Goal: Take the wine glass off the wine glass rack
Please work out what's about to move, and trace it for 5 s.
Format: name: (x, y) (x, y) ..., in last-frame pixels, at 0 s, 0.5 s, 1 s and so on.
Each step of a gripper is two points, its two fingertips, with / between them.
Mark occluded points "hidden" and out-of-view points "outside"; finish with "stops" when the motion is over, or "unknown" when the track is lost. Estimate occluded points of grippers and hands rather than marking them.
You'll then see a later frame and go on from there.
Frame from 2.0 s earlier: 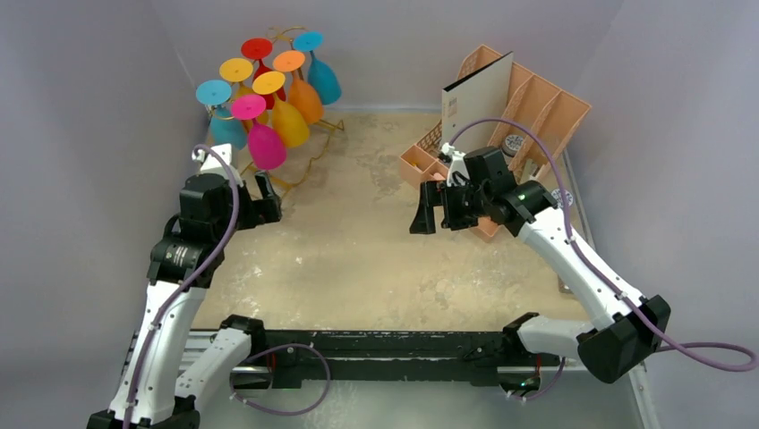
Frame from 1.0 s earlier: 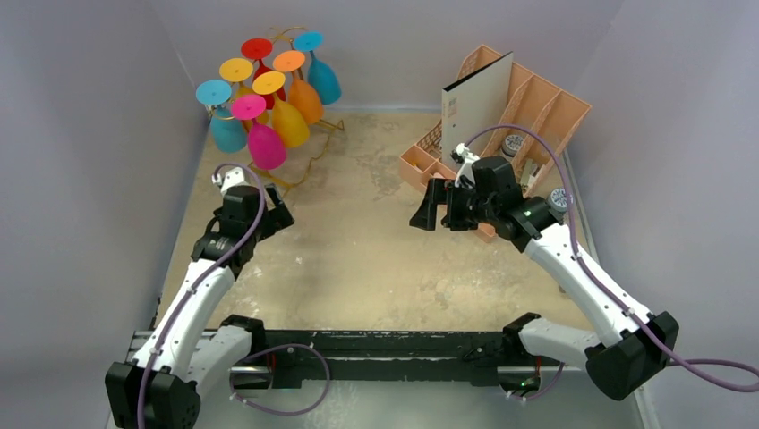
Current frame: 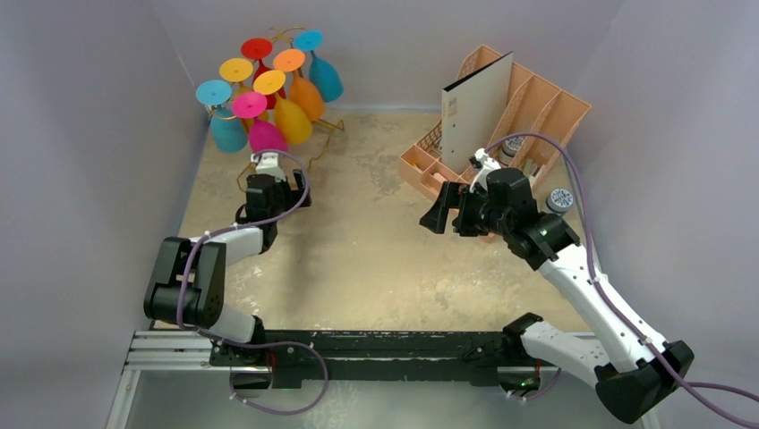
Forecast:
pink wine glass: (261, 130) (261, 130) (262, 129) (270, 128) (277, 132) stops
robot's left gripper: (277, 190)/(307, 187) (284, 188)/(313, 184) (281, 193)/(310, 188) (290, 199)/(315, 195) (303, 211)/(323, 210) (301, 209)/(323, 209) (274, 214)/(301, 210) (264, 180)/(289, 173) (262, 126)/(289, 116) (247, 118)/(272, 106) (245, 108)/(268, 98)

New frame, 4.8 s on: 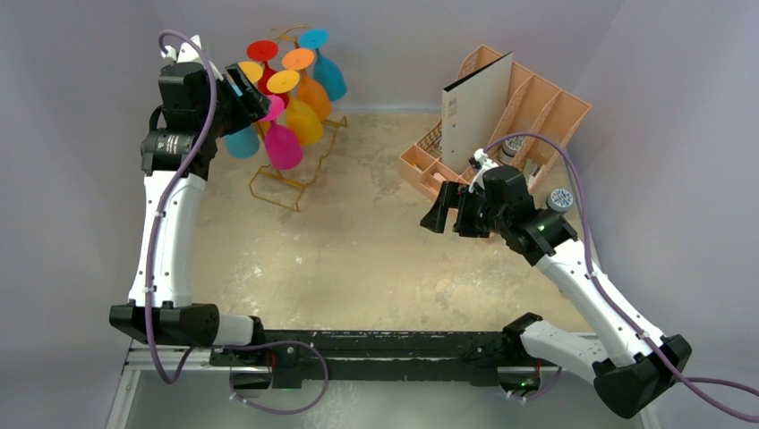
pink wine glass: (277, 133) (277, 133) (277, 133) (277, 133) (278, 133) (279, 134) (281, 135) (282, 135) (283, 138) (287, 143) (315, 171)
robot's left gripper: (242, 111)/(267, 100) (249, 114)/(270, 104) (249, 112)/(267, 103) (252, 109)/(263, 103) (255, 109)/(260, 105) (256, 105)/(259, 103) (263, 106)/(265, 104) (267, 105)/(268, 104) (272, 108)/(273, 107) (280, 117)/(281, 116) (303, 136)/(304, 136)
robot's right gripper: (423, 222)/(453, 225) (423, 222)/(453, 226) (423, 221)/(453, 225) (423, 222)/(453, 225) (423, 224)/(454, 228) (423, 226)/(453, 229) (423, 226)/(454, 230) (423, 227)/(453, 230) (423, 227)/(453, 230) (422, 226)/(453, 230) (412, 215)/(439, 218)

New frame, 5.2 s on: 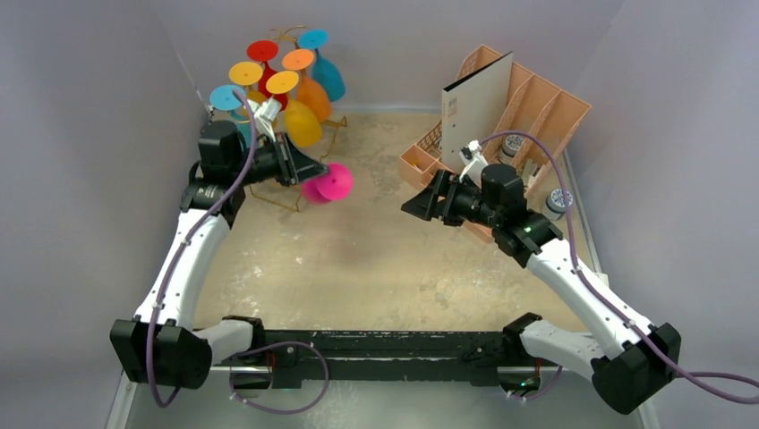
pink wine glass: (327, 184) (330, 203) (339, 210) (343, 208) (347, 210) (352, 213) (355, 214) (355, 214) (353, 213) stops
robot's left gripper: (327, 167)/(328, 167) (326, 187)/(327, 188) (333, 194)/(334, 194) (336, 191)/(337, 191) (338, 194)/(338, 194) (334, 214)/(340, 212) (344, 223)/(347, 221) (350, 221)/(352, 220) (351, 221)/(352, 220) (352, 222)/(353, 222) (349, 232)/(349, 232)
robot's right gripper: (403, 206)/(424, 210) (397, 182)/(415, 189) (361, 207)/(373, 207) (356, 205)/(362, 205) (354, 202)/(354, 202) (358, 206)/(358, 206) (360, 205)/(360, 205) (361, 206)/(361, 206) (360, 205)/(360, 205) (362, 209)/(366, 209) (381, 203)/(402, 204)

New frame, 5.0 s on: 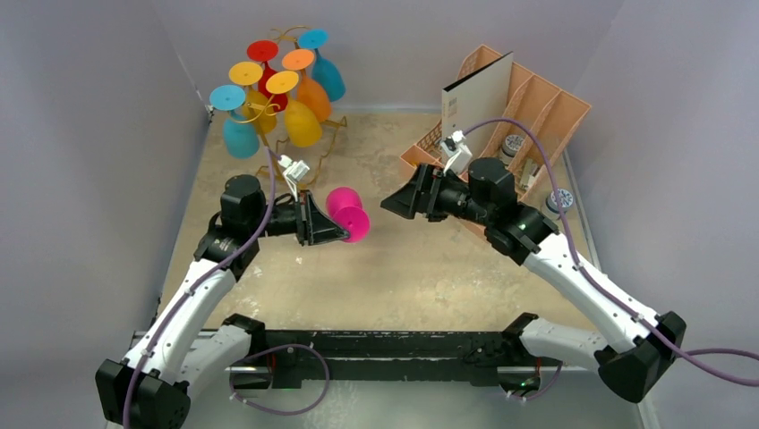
pink wine glass: (347, 214) (348, 217) (350, 225) (357, 233) (358, 229) (359, 227) (362, 229) (365, 232) (366, 235) (368, 238) (392, 237)
robot's left gripper: (349, 232)/(349, 233) (343, 249)/(343, 251) (338, 270)/(338, 272) (339, 277)/(339, 279) (339, 273)/(339, 275) (340, 271)/(340, 273) (341, 273)/(340, 275) (341, 275)/(340, 277) (340, 277)/(340, 279) (340, 274)/(338, 283) (339, 257)/(334, 294)
robot's right gripper: (383, 203)/(405, 204) (405, 200)/(435, 200) (417, 179)/(437, 186) (390, 174)/(390, 184) (376, 193)/(380, 199) (381, 206)/(387, 205) (371, 201)/(378, 200) (366, 207)/(368, 206) (367, 210)/(368, 210) (368, 215)/(368, 215) (378, 224)/(378, 224)

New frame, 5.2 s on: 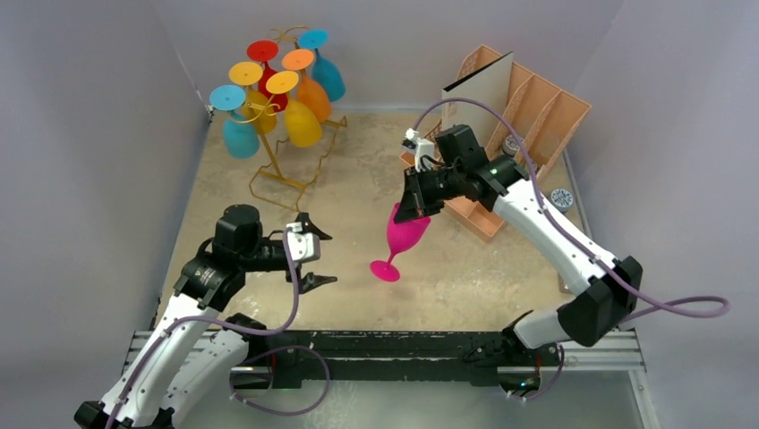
pink wine glass: (403, 237) (442, 213) (428, 202) (422, 197) stops
robot's left gripper: (332, 239)/(337, 277) (301, 214)/(328, 235) (285, 217)/(319, 229) (282, 221)/(317, 229) (260, 226)/(299, 227) (253, 225)/(294, 224) (244, 223)/(283, 215) (211, 205)/(244, 182) (178, 144)/(202, 115) (206, 114)/(213, 95) (209, 107)/(213, 96)
robot's right gripper: (395, 219)/(395, 219) (432, 197)/(432, 197) (418, 190)/(418, 190) (408, 188)/(408, 188) (405, 188)/(405, 187) (395, 189)/(413, 182) (397, 180)/(428, 169) (424, 202)/(458, 195) (436, 216)/(470, 212) (435, 220)/(469, 217) (430, 223)/(463, 221)

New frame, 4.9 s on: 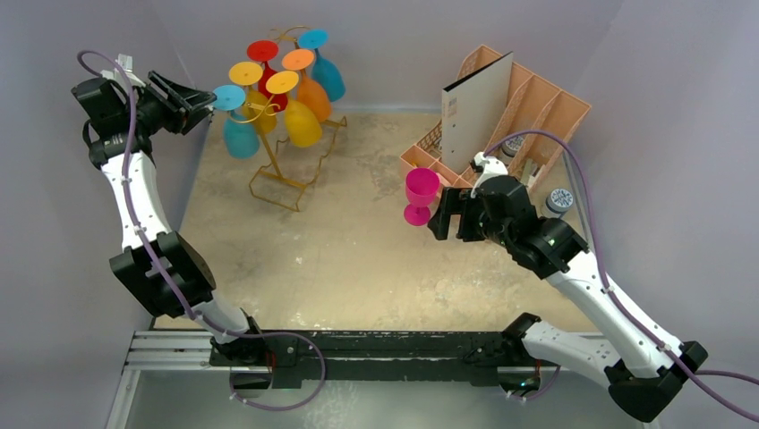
robot's left gripper: (208, 107)/(213, 94) (211, 103)/(214, 95) (216, 98)/(217, 95) (220, 100)/(220, 99) (226, 108)/(226, 107) (233, 120)/(233, 119) (233, 120)/(233, 118) (232, 123)/(233, 119) (226, 131)/(232, 118) (214, 127)/(227, 109) (216, 124)/(228, 106)

